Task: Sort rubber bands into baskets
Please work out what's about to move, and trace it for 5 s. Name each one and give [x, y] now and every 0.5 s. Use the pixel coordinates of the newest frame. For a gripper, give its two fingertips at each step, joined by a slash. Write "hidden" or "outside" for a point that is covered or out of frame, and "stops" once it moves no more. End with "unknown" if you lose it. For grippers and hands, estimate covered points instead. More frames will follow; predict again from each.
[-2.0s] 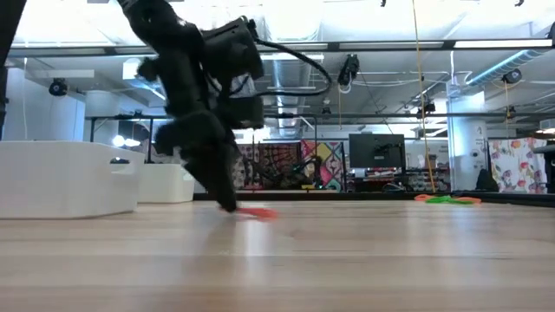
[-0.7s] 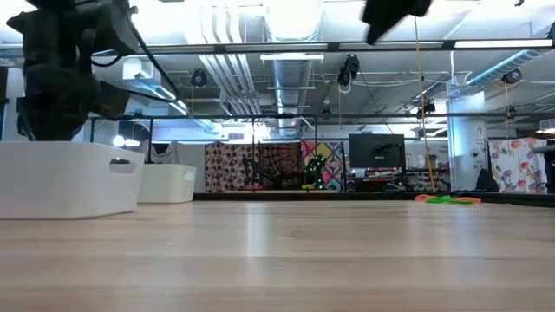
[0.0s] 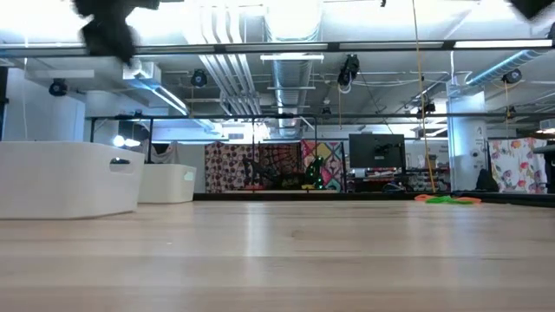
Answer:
orange rubber band: hidden hidden hidden hidden [298, 132] [287, 174] [277, 216] [275, 215] [267, 211] [259, 208] [260, 212]
robot's left gripper: [128, 76]/[129, 62] outside outside [187, 17]/outside [130, 45]/[124, 19] [115, 39]/[106, 13] [132, 78]/[118, 46] [229, 120]/[223, 103] [266, 183]/[266, 181] [263, 234]/[264, 234] [267, 174]/[267, 174]
robot's right gripper: outside outside outside outside [362, 139]/[362, 139] [290, 182]/[291, 182] [279, 187]/[283, 189] [343, 77]/[354, 92] [371, 55]/[385, 74] [393, 65]/[404, 83] [393, 65]/[402, 83]

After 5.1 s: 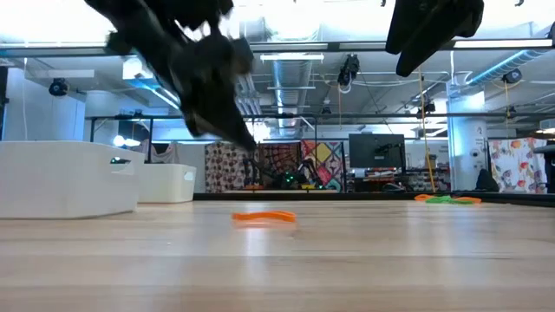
orange rubber band: [264, 216] [264, 216] [264, 216] [245, 215] [169, 150] hidden hidden hidden hidden hidden hidden
robot's left gripper: [257, 154]/[257, 154] [252, 142]/[252, 140] [282, 202]/[282, 204] [268, 241]/[268, 242] [177, 113]/[177, 113] [99, 157]/[99, 157] [83, 189]/[87, 190] [86, 136]/[102, 128] [121, 107]/[129, 93] [110, 108]/[120, 98] [131, 103]/[141, 94]
robot's right gripper: [393, 65]/[402, 83] [395, 65]/[402, 82] [427, 62]/[430, 84] [438, 67]/[438, 86] [436, 71]/[432, 87] [377, 72]/[380, 81] [340, 98]/[354, 104] [382, 150]/[399, 146] [433, 198]/[450, 192] [454, 212]/[459, 210] [453, 206]/[453, 206]

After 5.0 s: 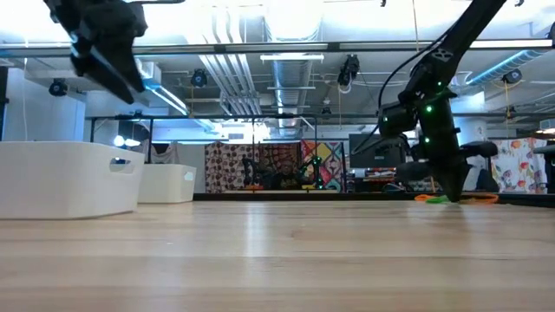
orange rubber band: [477, 198] [474, 202] [474, 202] [474, 202] [454, 200] [351, 192] [282, 207] [270, 211] [271, 211] [271, 211] [287, 204]
green rubber band: [458, 200] [443, 191] [443, 196] [442, 200] [438, 200] [417, 202] stops
robot's left gripper: [131, 103]/[141, 94] [164, 101]/[173, 87] [161, 84]/[175, 70] [159, 79]/[179, 66] [168, 66]/[185, 56] [132, 74]/[144, 61] [152, 80]/[149, 56] [183, 114]/[194, 98] [241, 148]/[248, 140] [277, 198]/[294, 196] [273, 218]/[281, 218]
robot's right gripper: [453, 206]/[453, 206] [434, 183]/[434, 183] [418, 192]/[425, 191] [452, 213]/[467, 211] [455, 218]/[456, 218] [337, 184]/[337, 184] [259, 220]/[260, 220] [273, 165]/[285, 170] [348, 90]/[355, 100] [422, 117]/[425, 129] [452, 128]/[449, 141]

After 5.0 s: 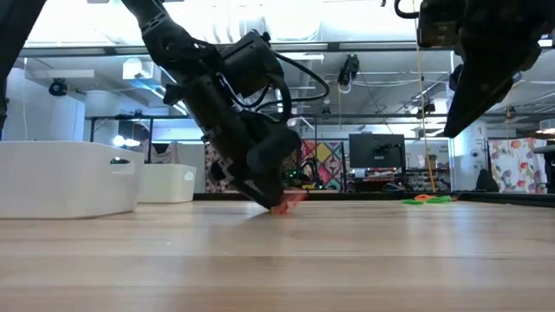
orange rubber band: [287, 204] [251, 162] [128, 103] hidden hidden hidden hidden hidden hidden hidden hidden
green rubber band: hidden hidden hidden hidden hidden hidden [519, 218] [374, 202] [274, 201] [271, 206] [271, 206]
robot's left gripper: [273, 218]/[281, 218] [264, 170]/[264, 170] [158, 92]/[158, 92] [69, 149]/[69, 149] [47, 185]/[48, 185] [62, 141]/[64, 135] [97, 91]/[94, 74] [118, 42]/[110, 8] [112, 58]/[111, 28] [195, 123]/[212, 112] [257, 177]/[280, 172]
robot's right gripper: [452, 128]/[449, 141] [444, 133]/[444, 143] [383, 113]/[394, 129] [336, 86]/[351, 108] [393, 173]/[402, 193] outside outside [334, 194]/[334, 194] [277, 208]/[281, 208] [300, 132]/[320, 139] [335, 72]/[352, 83]

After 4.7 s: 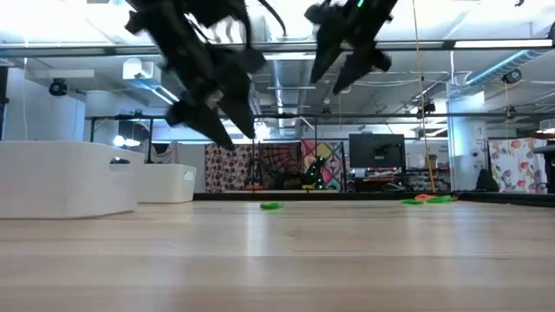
green rubber band: [271, 206] [271, 206] [273, 205] [254, 186] hidden hidden hidden hidden hidden hidden hidden
green rubber band: [413, 202] [413, 202] [413, 202] [413, 202] [413, 202] [413, 202] [413, 202] [413, 202] [409, 201] [368, 196] [316, 196]
robot's left gripper: [232, 146]/[252, 136] [256, 196]/[280, 194] [261, 216]/[272, 217] [254, 183]/[254, 183] [186, 134]/[186, 134] [154, 173]/[154, 173] [154, 174]/[159, 176] [155, 138]/[168, 138] [181, 100]/[193, 92] [212, 73]/[220, 60] [219, 109]/[227, 96]
robot's right gripper: [312, 91]/[332, 100] [348, 78]/[364, 86] [340, 82]/[357, 89] [338, 80]/[357, 89] [327, 72]/[348, 84] [358, 94]/[383, 103] [401, 175]/[422, 175] [408, 208]/[427, 208] [436, 229]/[437, 229] [360, 196]/[360, 196] [312, 200]/[315, 201]

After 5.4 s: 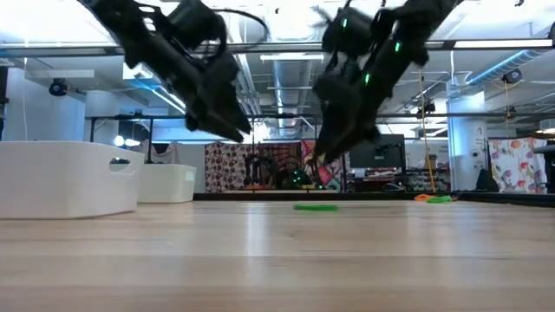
green rubber band: [316, 208] [316, 208] [316, 208] [314, 208] [297, 200] [224, 149] hidden hidden hidden hidden hidden
robot's left gripper: [243, 138]/[251, 130] [284, 166]/[286, 165] [299, 199]/[298, 204] [299, 216]/[298, 217] [281, 203]/[281, 203] [221, 138]/[221, 138] [146, 160]/[146, 160] [144, 177]/[145, 177] [133, 154]/[146, 155] [176, 111]/[192, 104] [191, 78]/[205, 67]
robot's right gripper: [314, 165]/[322, 170] [350, 71]/[359, 76] [383, 67]/[387, 68] [401, 63]/[405, 67] [402, 68]/[408, 73] [397, 66]/[405, 73] [368, 69]/[379, 76] [347, 94]/[362, 102] [381, 143]/[397, 143] [418, 202]/[434, 198] [426, 216]/[433, 214]

